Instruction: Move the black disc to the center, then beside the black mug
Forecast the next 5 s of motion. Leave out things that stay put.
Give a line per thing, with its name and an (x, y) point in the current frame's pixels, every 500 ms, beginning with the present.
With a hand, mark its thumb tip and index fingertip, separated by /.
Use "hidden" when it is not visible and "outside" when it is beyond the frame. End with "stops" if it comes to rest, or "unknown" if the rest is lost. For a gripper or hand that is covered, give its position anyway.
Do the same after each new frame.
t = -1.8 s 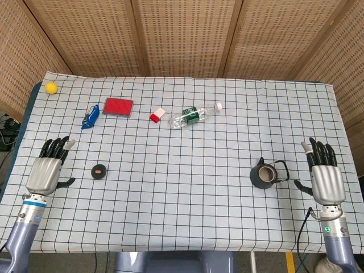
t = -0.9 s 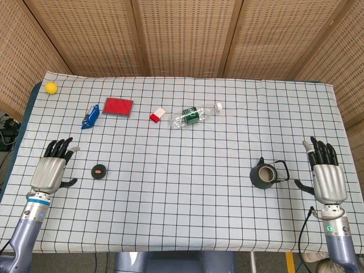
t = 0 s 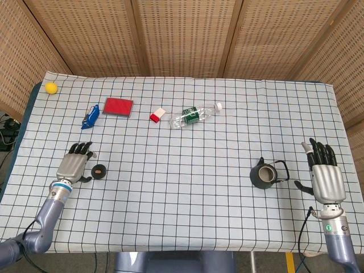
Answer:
black disc lid: (99, 172) (99, 172) (101, 171) (117, 164) (159, 157) (190, 160) (196, 164) stops
left hand: (91, 178)/(96, 157) (96, 180)/(100, 161) (100, 180)/(105, 161) (115, 173)/(122, 155) (155, 165)/(164, 148) (185, 169)/(197, 151) (188, 171)/(204, 145) (148, 167)/(160, 135) (97, 169)/(99, 132) (82, 173)/(82, 135) (82, 174)/(82, 135)
right hand: (295, 181)/(303, 143) (296, 181)/(304, 142) (297, 181)/(305, 142) (298, 180)/(308, 141) (304, 177)/(316, 137) (312, 175)/(328, 135) (313, 175)/(329, 136) (308, 177)/(321, 137) (285, 173)/(289, 134) (239, 169)/(234, 138) (211, 169)/(205, 146)

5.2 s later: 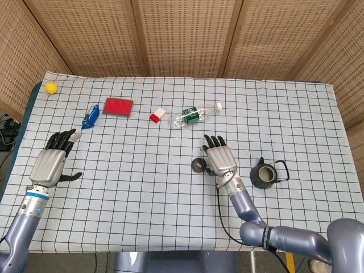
black disc lid: (199, 165) (199, 165) (199, 165) (198, 168) (201, 164) (239, 158) (262, 162) (265, 168) (265, 170) (266, 171) (267, 173)
left hand: (81, 173)/(81, 134) (82, 173)/(81, 134) (83, 173)/(82, 134) (83, 173)/(82, 134) (84, 173)/(83, 134) (85, 175)/(86, 136) (89, 178)/(91, 140) stops
right hand: (206, 169)/(201, 149) (206, 173)/(200, 154) (205, 176)/(198, 155) (204, 176)/(197, 157) (206, 173)/(200, 154) (243, 167)/(240, 147) (269, 171)/(264, 153) (271, 176)/(266, 158) (271, 178)/(266, 160) (272, 180)/(266, 160) (272, 183)/(266, 158)

